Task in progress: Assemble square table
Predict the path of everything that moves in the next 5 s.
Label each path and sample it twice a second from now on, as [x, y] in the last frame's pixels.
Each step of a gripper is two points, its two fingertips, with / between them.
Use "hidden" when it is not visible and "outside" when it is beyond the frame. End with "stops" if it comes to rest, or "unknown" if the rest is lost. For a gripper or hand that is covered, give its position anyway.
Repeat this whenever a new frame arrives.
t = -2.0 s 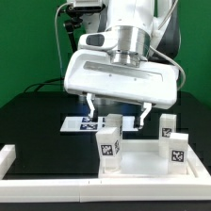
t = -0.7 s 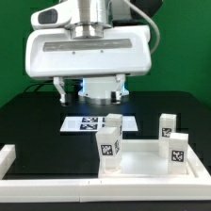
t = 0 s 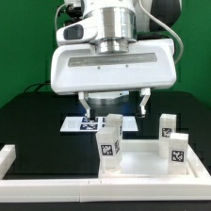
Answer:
white table leg: [109, 150] [109, 150] [109, 150] [109, 150] [111, 150] [114, 151] stops
gripper: [94, 120]/[134, 117] [89, 137]/[127, 132] [89, 144]/[127, 139] [90, 144]/[122, 141] [99, 143]/[115, 142] [104, 142]/[113, 145] [105, 142]/[107, 145] [110, 142]/[135, 147] [94, 146]/[129, 146] [102, 147]/[128, 147] [106, 147]/[120, 148]

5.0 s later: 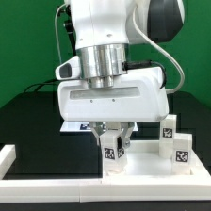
white table leg: [114, 152] [116, 153] [116, 153] [116, 153] [113, 152] [109, 152] [106, 152] [116, 153] stops
white square tabletop: [148, 161] [148, 161] [148, 161] [148, 161] [146, 161] [143, 161] [140, 160] [148, 161] stops
white table leg: [182, 155] [182, 155] [182, 155] [182, 155] [179, 155] [176, 154] [173, 154] [181, 155] stops
white table leg: [168, 136] [168, 136] [168, 136] [168, 136] [166, 136] [165, 136] [163, 136] [168, 136] stops
white table leg: [114, 136] hidden hidden [114, 136] [113, 136] [111, 136] [108, 135] hidden hidden [114, 136] [114, 136]
gripper: [106, 147]/[120, 148] [115, 146]/[118, 150] [119, 143]/[126, 150] [111, 145]/[137, 149] [95, 151]/[132, 148] [92, 152]/[115, 150] [99, 151]/[112, 152] [118, 151]/[121, 155] [118, 150]/[120, 156] [108, 148]/[134, 154] [102, 150]/[138, 151]

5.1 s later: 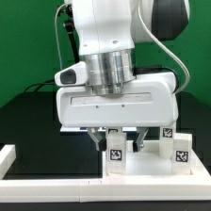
gripper: [105, 150]/[135, 151] [110, 150]/[124, 152] [114, 148]/[117, 154] [113, 147]/[127, 155] [104, 150]/[133, 153] [96, 153]/[134, 150] [107, 151]/[123, 151] [108, 149]/[118, 153] [118, 149]/[117, 155] [111, 147]/[130, 156] [103, 149]/[135, 153]

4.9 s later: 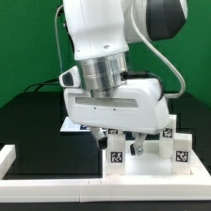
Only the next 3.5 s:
white table leg: [182, 155] [182, 155] [182, 155] [180, 150] [182, 154] stops
gripper: [106, 148]/[134, 154] [96, 153]/[133, 152] [106, 153]/[122, 153] [105, 151]/[116, 154] [117, 148]/[116, 154] [118, 149]/[112, 155] [120, 147]/[110, 158] [124, 122]/[113, 133]

